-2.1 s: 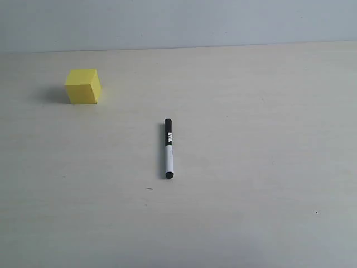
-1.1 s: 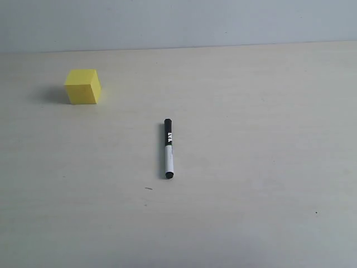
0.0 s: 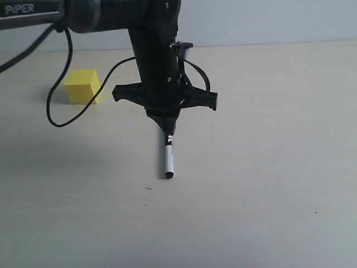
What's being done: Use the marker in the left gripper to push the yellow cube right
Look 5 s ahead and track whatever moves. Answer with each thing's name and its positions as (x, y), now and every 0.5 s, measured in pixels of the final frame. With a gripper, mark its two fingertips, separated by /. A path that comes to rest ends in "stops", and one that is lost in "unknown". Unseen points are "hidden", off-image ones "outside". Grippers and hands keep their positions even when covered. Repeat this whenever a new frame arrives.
yellow cube: (83, 87) (83, 87) (83, 87) (83, 87) (83, 87) (83, 87) (83, 87) (83, 87) (83, 87) (83, 87) (93, 87)
black and white marker: (169, 148) (169, 148) (169, 148) (168, 148) (162, 126) (84, 105) (6, 82) (10, 70) (24, 82) (19, 85) (34, 86)
robot's left gripper: (168, 133)/(170, 133) (160, 145)/(185, 147) (160, 154)/(185, 156) (161, 155)/(184, 157) (163, 147)/(174, 148) (100, 73)/(112, 77) outside (11, 70)/(11, 78) (20, 81)/(18, 89) (16, 85)/(14, 93) (16, 85)/(14, 93)

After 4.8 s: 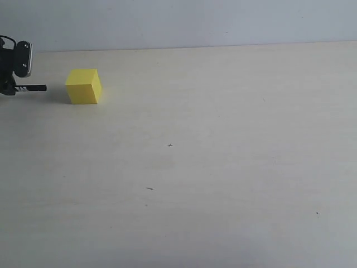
yellow cube: (83, 87) (109, 87) (124, 88) (147, 89) (148, 90) (160, 88) (164, 86) (168, 86) (172, 86) (173, 85) (188, 87)
black and white marker: (14, 89) (64, 83) (52, 82) (100, 85) (91, 89) (103, 89) (116, 75) (116, 74) (112, 73) (105, 83) (137, 84)
robot's left gripper: (11, 88)/(9, 96) (63, 83)/(61, 91) (51, 81)/(50, 89) (99, 85)/(97, 93) (90, 90)/(88, 98) (108, 88)/(106, 96) (115, 75)/(114, 83) (113, 77)/(113, 86) (123, 75)/(123, 83) (96, 91)/(96, 99) (143, 87)/(142, 95)

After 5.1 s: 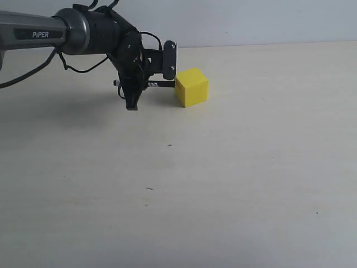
yellow cube: (192, 87) (195, 87) (208, 85) (229, 85) (229, 85) (236, 87) (238, 86) (240, 86) stops
black and white marker: (145, 84) (151, 88) (143, 88) (185, 84) (170, 85) (178, 90) (185, 89) (192, 87) (191, 88) (179, 77) (187, 75)
robot's left gripper: (141, 83)/(140, 91) (150, 88)/(149, 96) (142, 88)/(142, 96) (181, 82)/(181, 91) (169, 85)/(169, 93) (175, 89)/(176, 97) (193, 82)/(194, 91) (188, 83)/(190, 91) (188, 87)/(190, 95) (173, 75)/(172, 83) (186, 69)/(183, 77)

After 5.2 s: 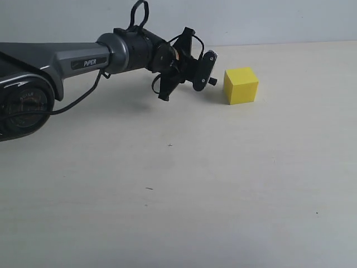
black and white marker: (190, 74) (189, 71) (163, 68) (137, 65) (139, 93) (143, 93) (149, 75) (160, 99) (161, 124) (162, 149) (162, 150)
robot's left gripper: (190, 70)/(187, 78) (191, 66)/(187, 73) (171, 66)/(171, 74) (133, 68)/(138, 74) (124, 99)/(133, 101) (149, 106)/(161, 110) (140, 72)/(154, 72) (153, 100)/(166, 99) (152, 147)/(163, 146) (158, 155)/(168, 154) (153, 160)/(176, 158)

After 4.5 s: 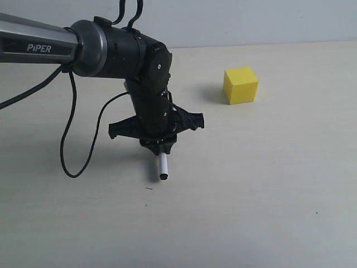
robot's left gripper: (158, 155)/(168, 154) (153, 160)/(176, 158) (146, 144)/(189, 146) (188, 102)/(188, 102) (203, 126)/(203, 126) (137, 143)/(137, 144) (30, 131)/(30, 132) (30, 131)/(30, 132) outside outside outside

